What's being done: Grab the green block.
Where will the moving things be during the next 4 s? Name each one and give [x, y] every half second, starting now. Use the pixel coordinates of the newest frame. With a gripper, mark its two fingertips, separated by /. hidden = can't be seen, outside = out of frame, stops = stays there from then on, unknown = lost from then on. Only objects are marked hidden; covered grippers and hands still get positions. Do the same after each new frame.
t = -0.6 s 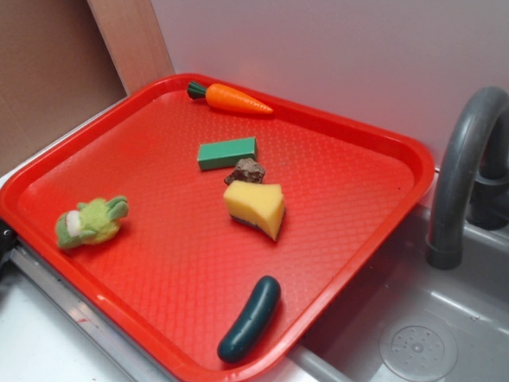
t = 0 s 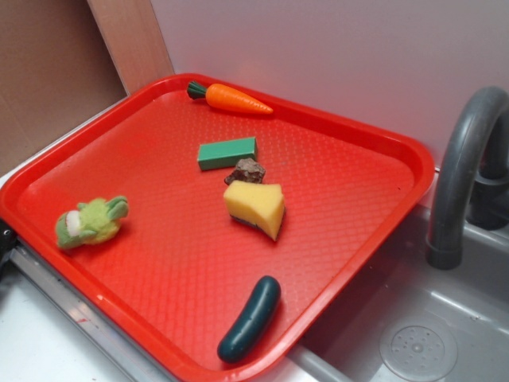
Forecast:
green block: [227, 153] [227, 153] [227, 153] [228, 153] [228, 153] [228, 153] [218, 154] [181, 134] [136, 72]
robot's right gripper: outside outside [88, 45]/[97, 68] [155, 77]/[161, 104] [187, 110]/[192, 139] [199, 136]/[203, 165] [205, 138]/[208, 159] [160, 116]/[168, 136] [52, 14]/[68, 20]

